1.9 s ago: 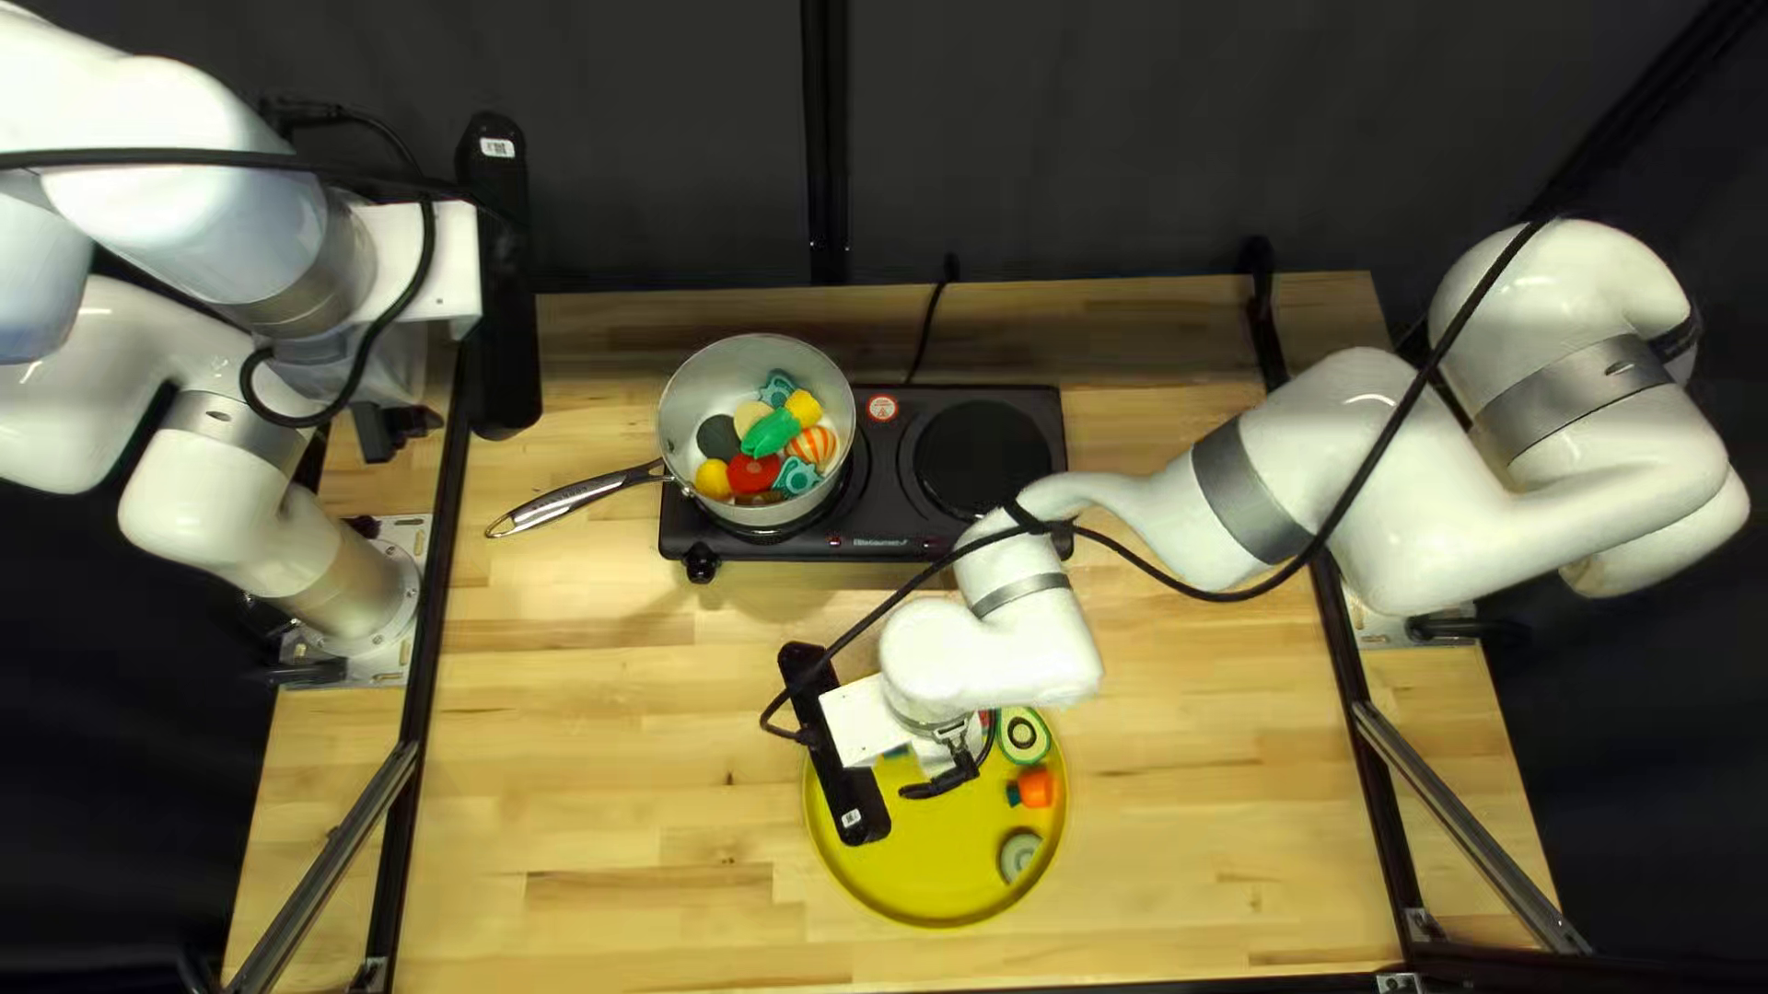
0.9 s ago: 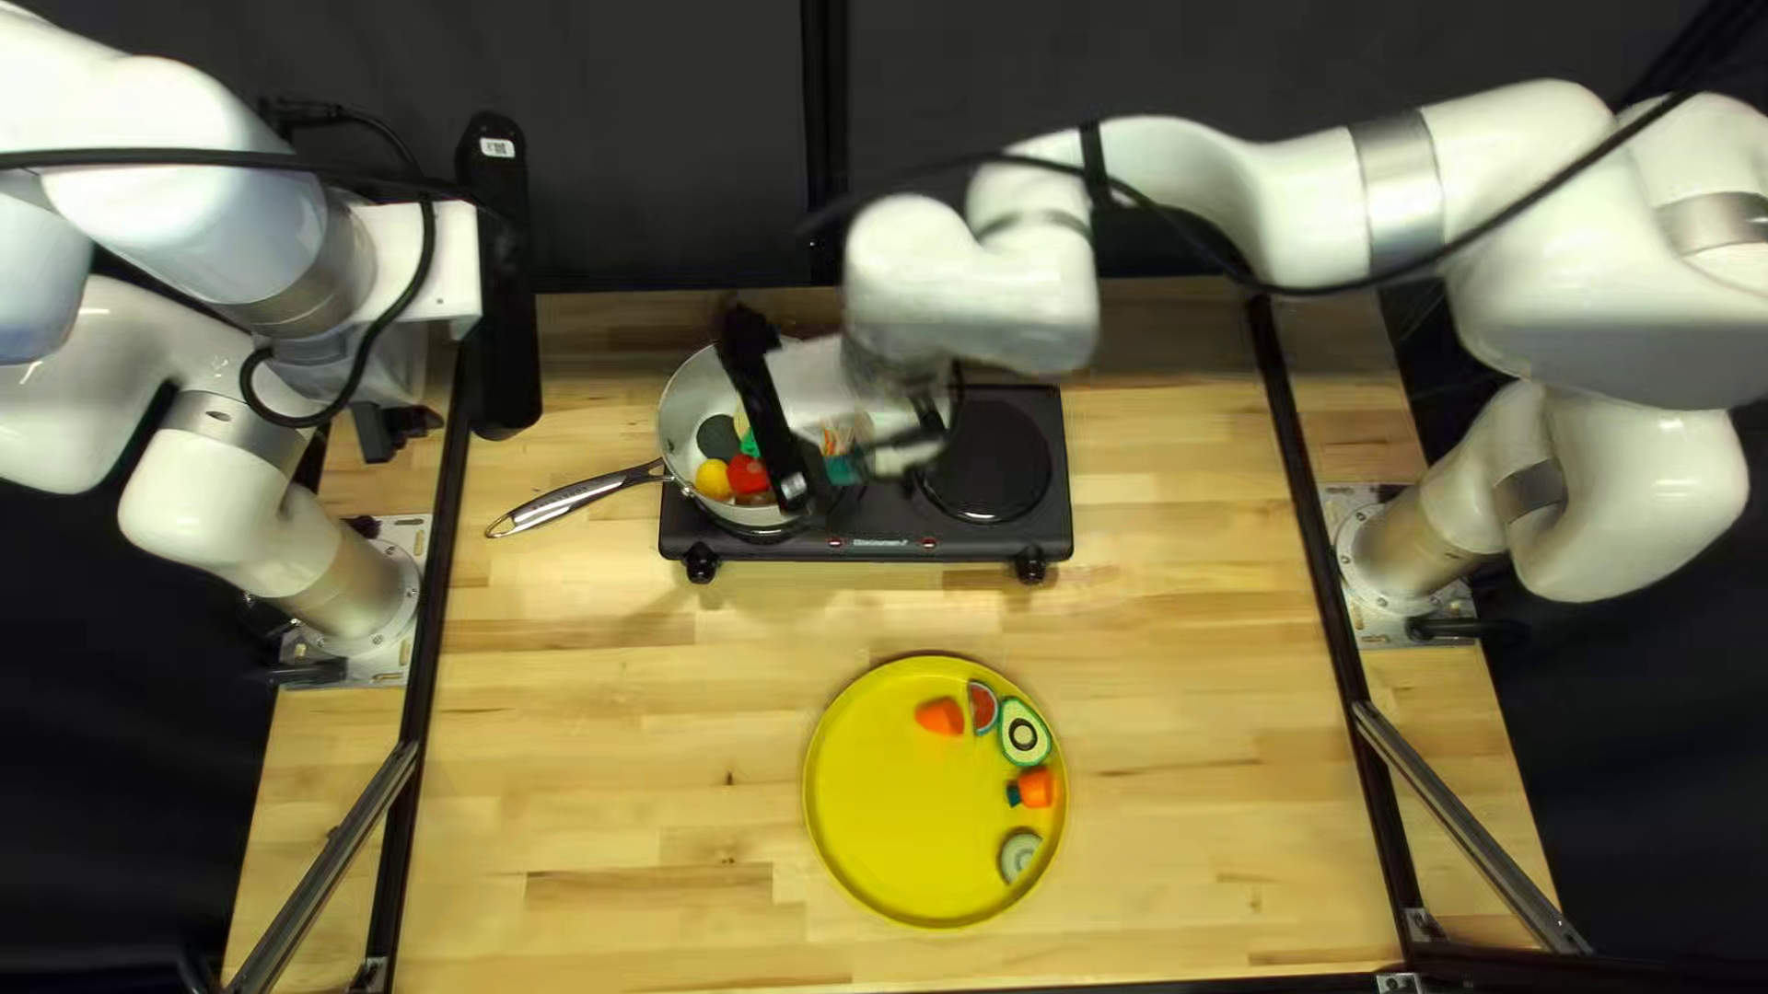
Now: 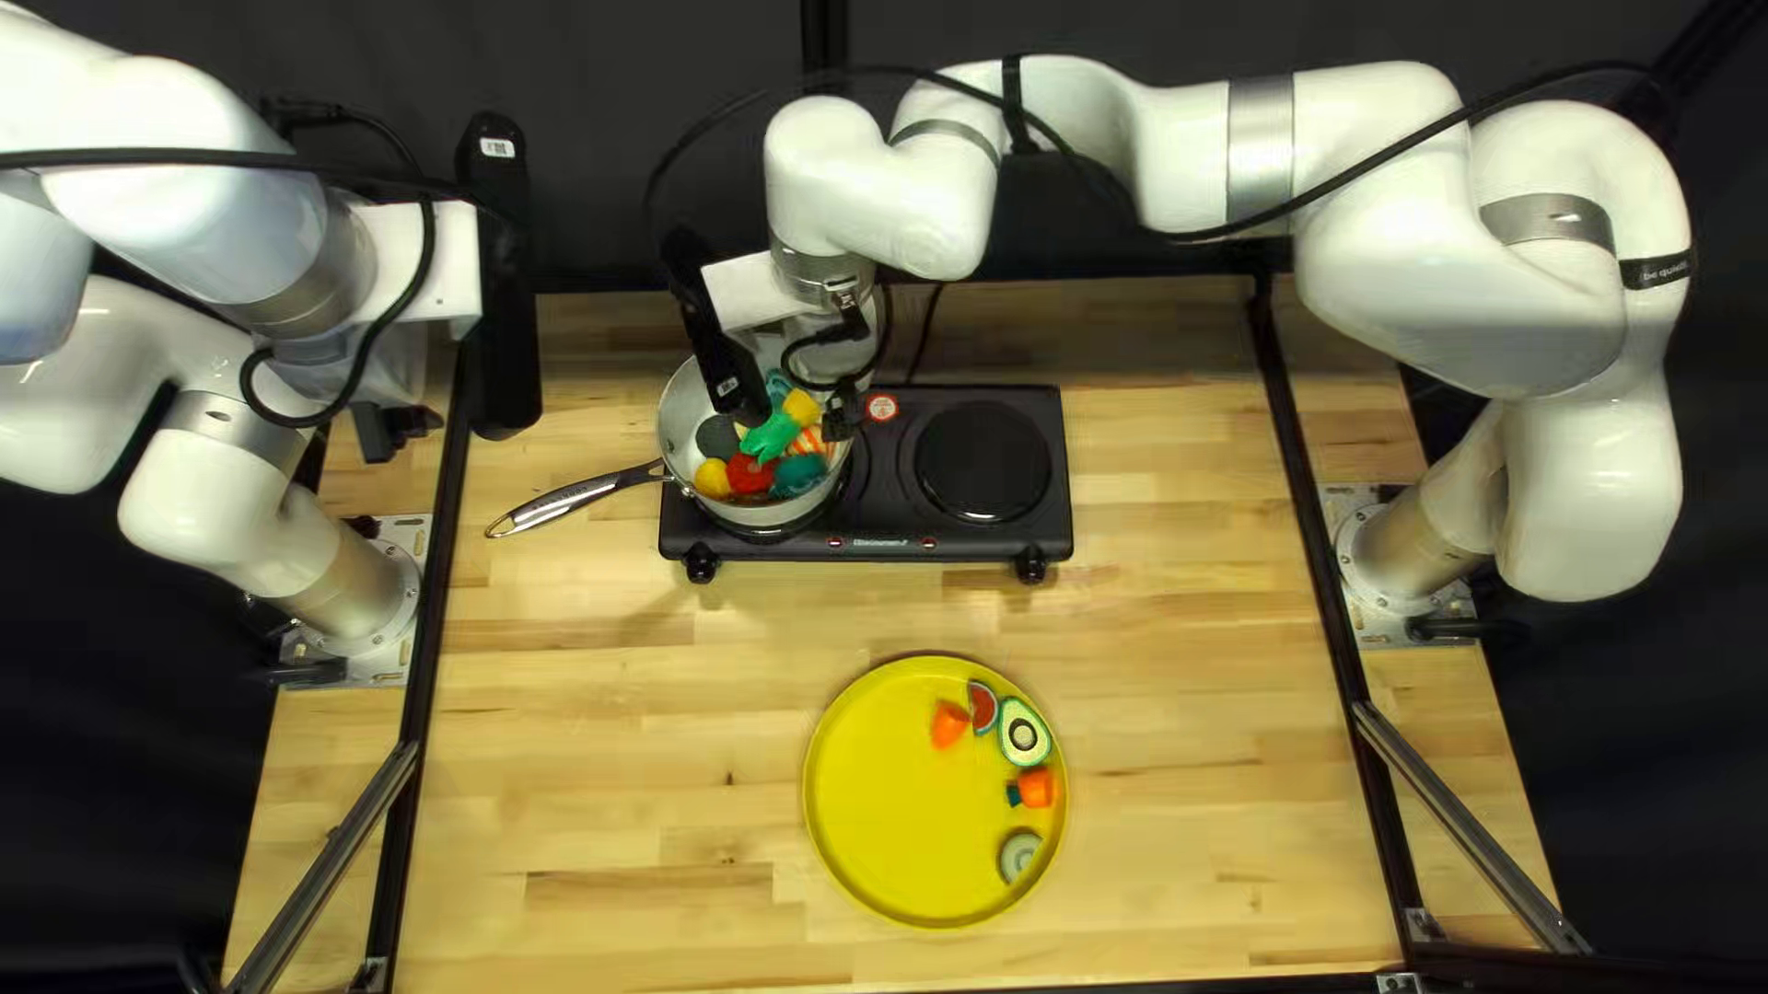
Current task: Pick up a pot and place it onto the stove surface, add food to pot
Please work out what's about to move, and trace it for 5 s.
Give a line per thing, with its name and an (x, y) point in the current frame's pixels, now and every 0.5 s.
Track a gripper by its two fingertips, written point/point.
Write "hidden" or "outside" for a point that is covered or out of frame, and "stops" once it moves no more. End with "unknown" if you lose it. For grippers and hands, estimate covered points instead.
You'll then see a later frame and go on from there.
right gripper: (834, 436)/(787, 342) (893, 519)/(849, 419) (981, 722)/(935, 617) (1008, 810)/(962, 703) (995, 810)/(950, 705) (986, 798)/(949, 709) (977, 773)/(959, 732) (959, 745)/(947, 720) (986, 765)/(945, 671) (1010, 810)/(963, 703) (1005, 798)/(961, 693)

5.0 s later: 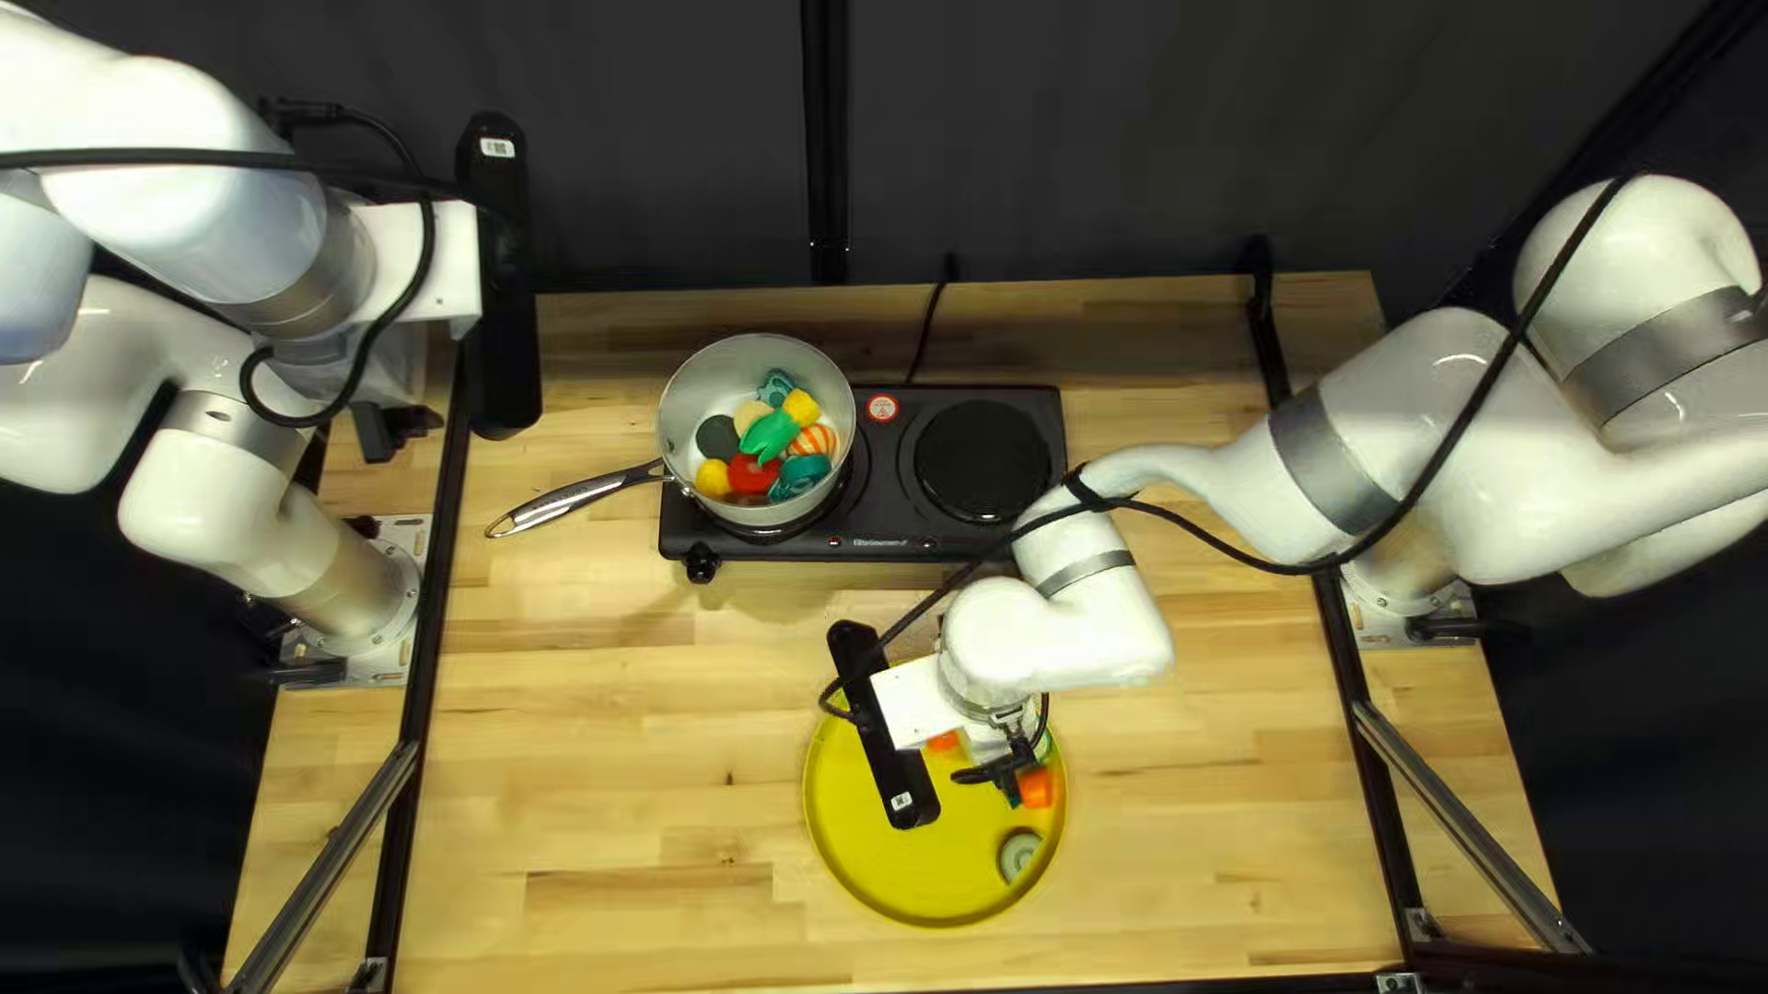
orange toy fruit wedge: (942, 737) (938, 696) (934, 654) (924, 564) (833, 450) (806, 422) (804, 420) (811, 428) (818, 436) stops
right gripper: (1005, 798)/(961, 693) (985, 739)/(951, 660) (965, 680)/(941, 626) (943, 575)/(926, 539) (850, 462)/(836, 428) (823, 433)/(809, 400) (823, 433)/(804, 393) (871, 512)/(843, 448) (923, 597)/(885, 508) (990, 706)/(946, 599) (1045, 808)/(1008, 697)

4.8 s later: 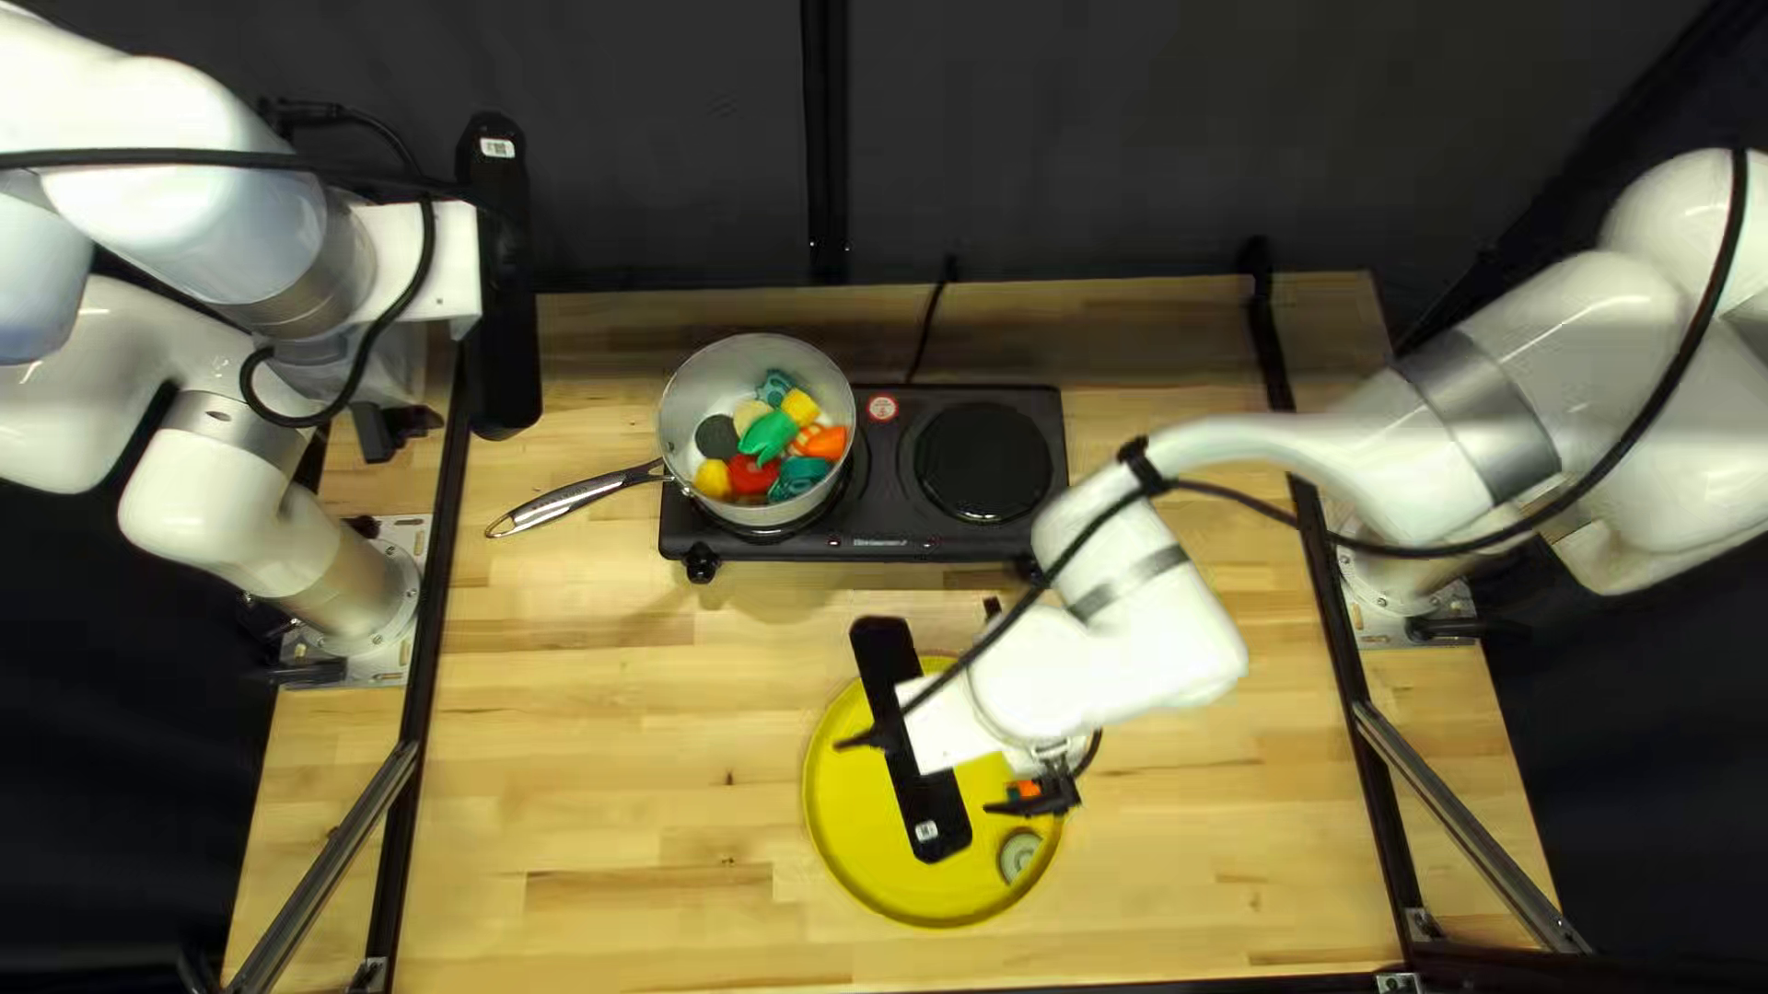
right gripper: (1055, 809)/(1011, 699) (1023, 806)/(1000, 693) (1008, 803)/(1005, 690) (994, 794)/(1036, 690) (983, 789)/(1045, 695) (973, 784)/(1050, 701) (936, 826)/(1014, 740) (934, 807)/(1011, 722) (929, 797)/(1007, 712) stops

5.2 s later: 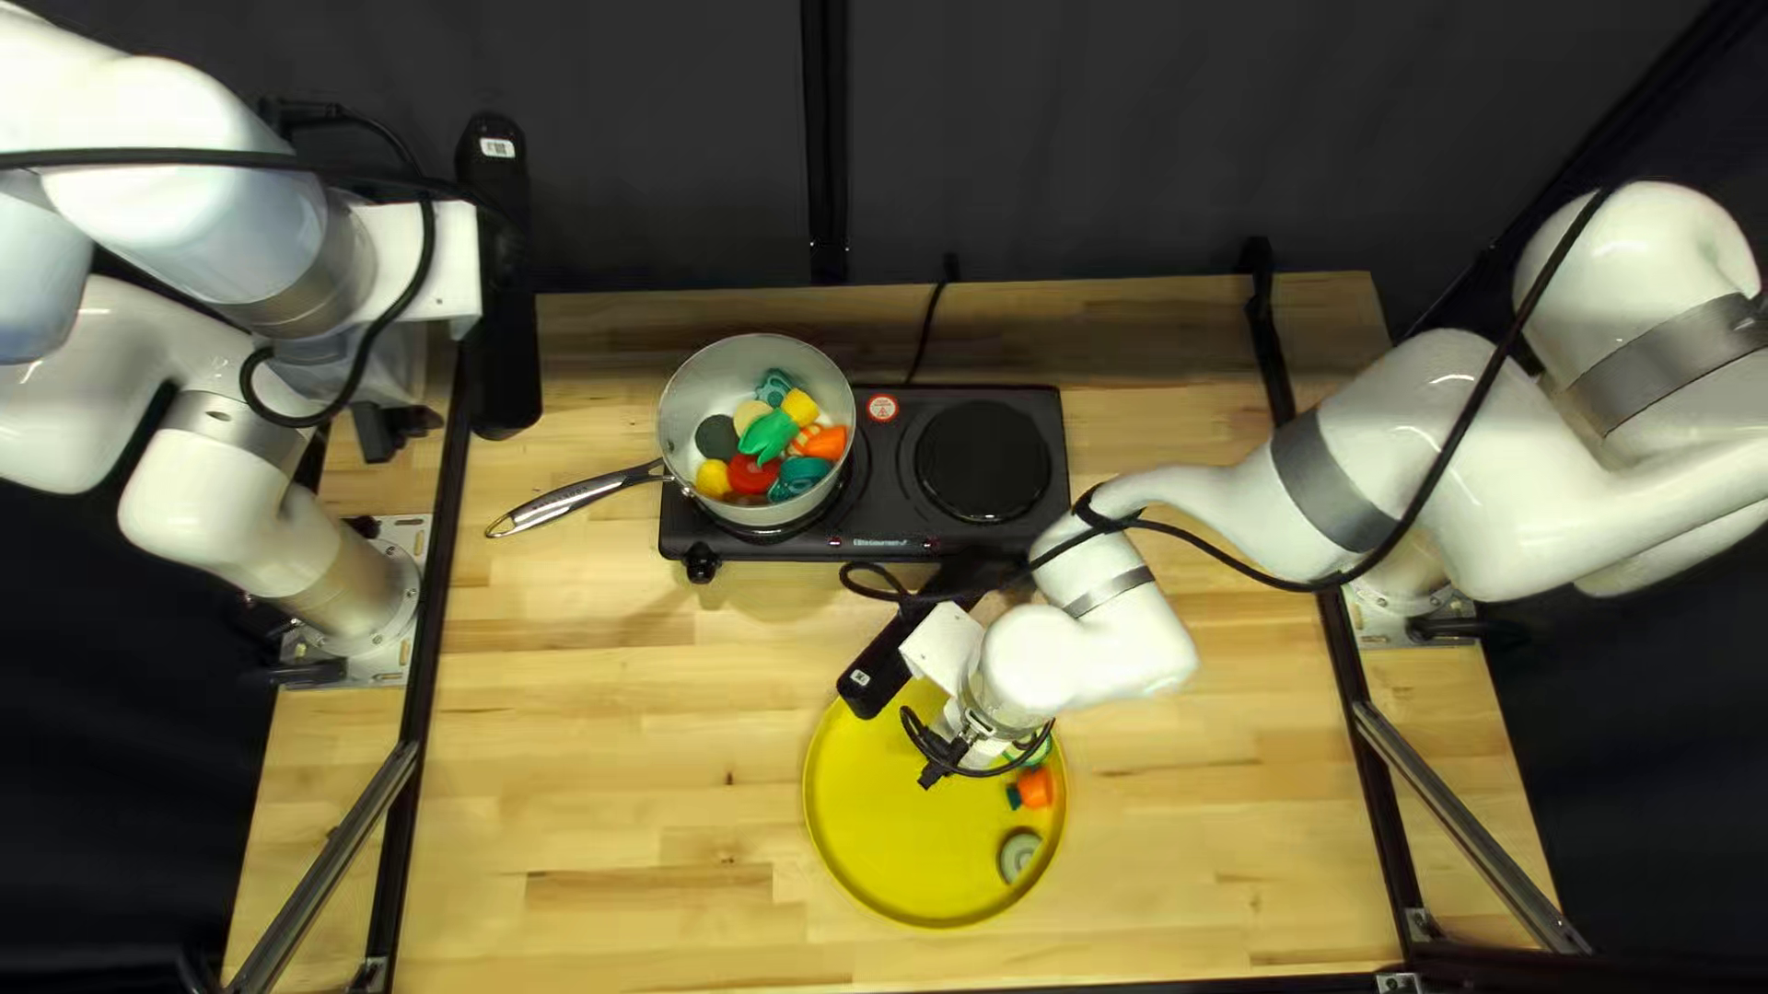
right gripper: (928, 784)/(1003, 701) (929, 753)/(986, 690) (930, 722)/(970, 678) (931, 691)/(954, 666) (887, 614)/(909, 582) (842, 535)/(864, 495) (796, 456)/(819, 407) (810, 487)/(841, 417) (828, 528)/(869, 436) (874, 705)/(918, 604) (908, 772)/(949, 667)

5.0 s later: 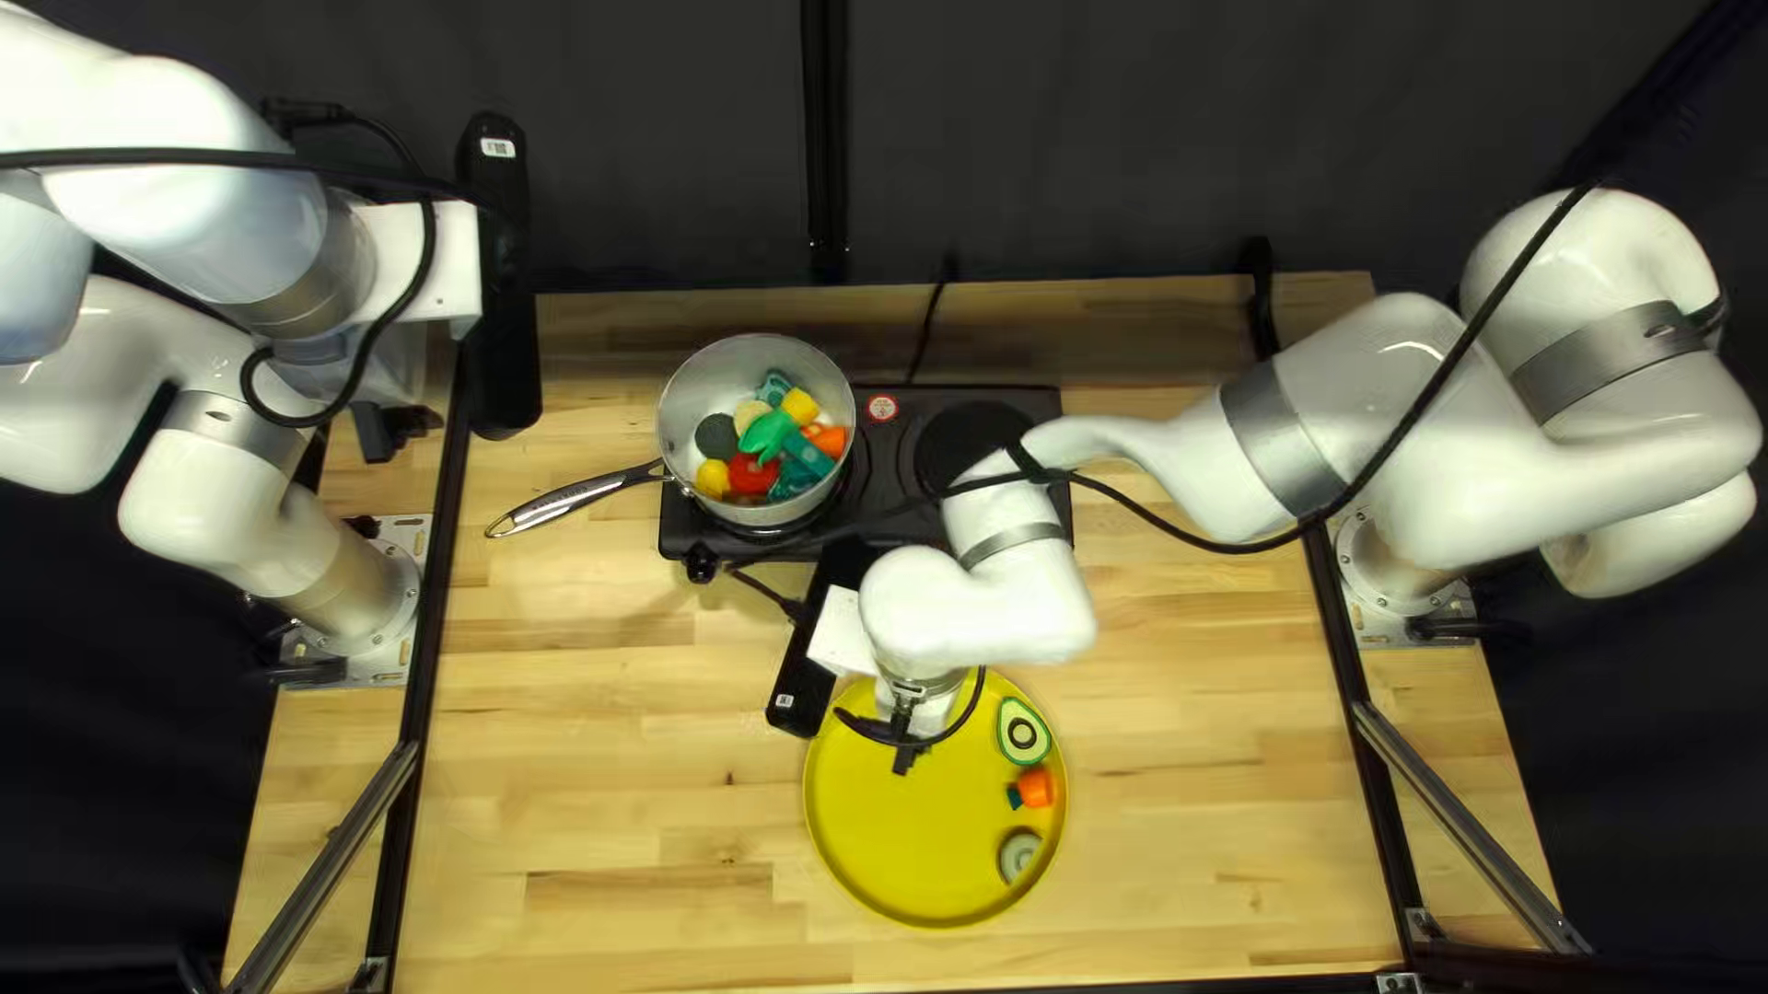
left gripper: (379, 458)/(403, 353) (379, 458)/(403, 353) (379, 458)/(403, 353) (379, 458)/(403, 353) (444, 537)/(465, 428) (582, 690)/(595, 575) (778, 860)/(788, 739) (862, 854)/(870, 735) (903, 855)/(910, 738) (944, 857)/(950, 740) (978, 856)/(984, 741)
right gripper: (901, 770)/(942, 665) (988, 786)/(1032, 681) (1028, 572)/(1066, 472) (1091, 388)/(1128, 299) (1133, 325)/(1169, 241) stops

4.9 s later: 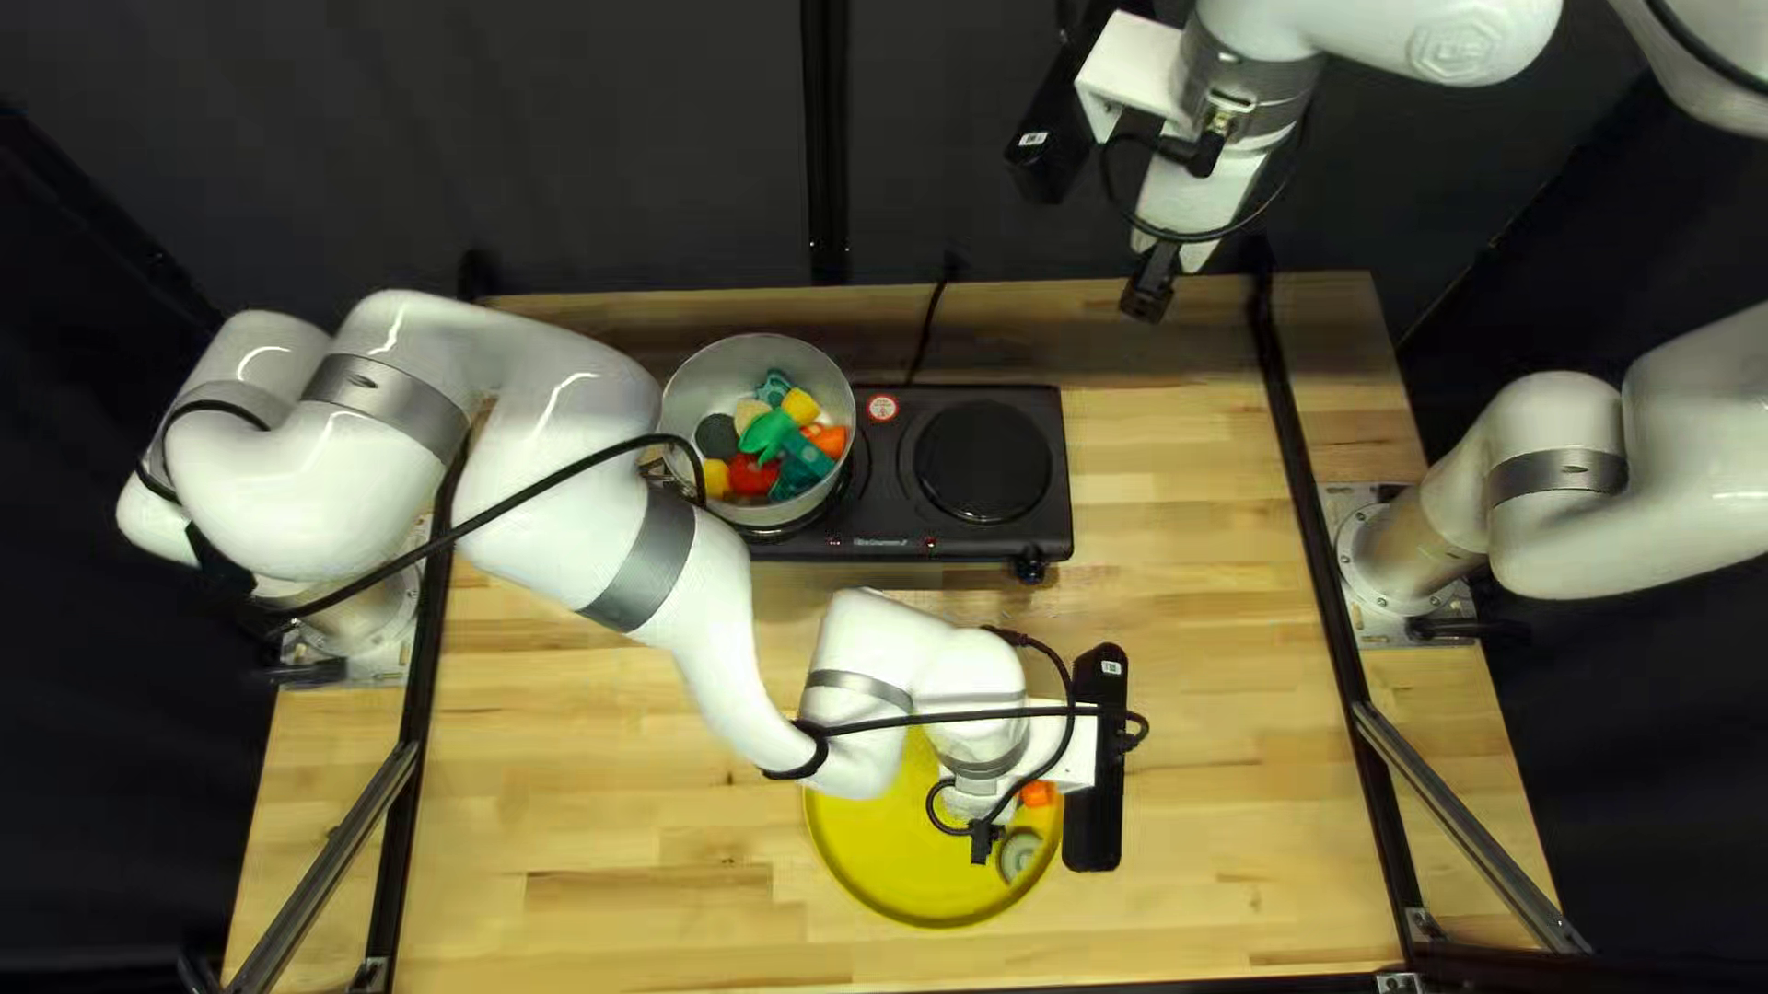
orange toy carrot piece with green stem: (1030, 790) (1030, 790) (1030, 790) (1030, 790) (1032, 788) (1032, 788) (1022, 798) (966, 814) hidden (994, 798) hidden
left gripper: (978, 859)/(984, 743) (978, 844)/(986, 730) (979, 837)/(987, 724) (980, 830)/(988, 719) (981, 826)/(989, 715) (985, 813)/(990, 731) (989, 784)/(992, 759) (949, 797)/(955, 770) (934, 950)/(959, 831) (921, 949)/(960, 835) (934, 914)/(978, 806)

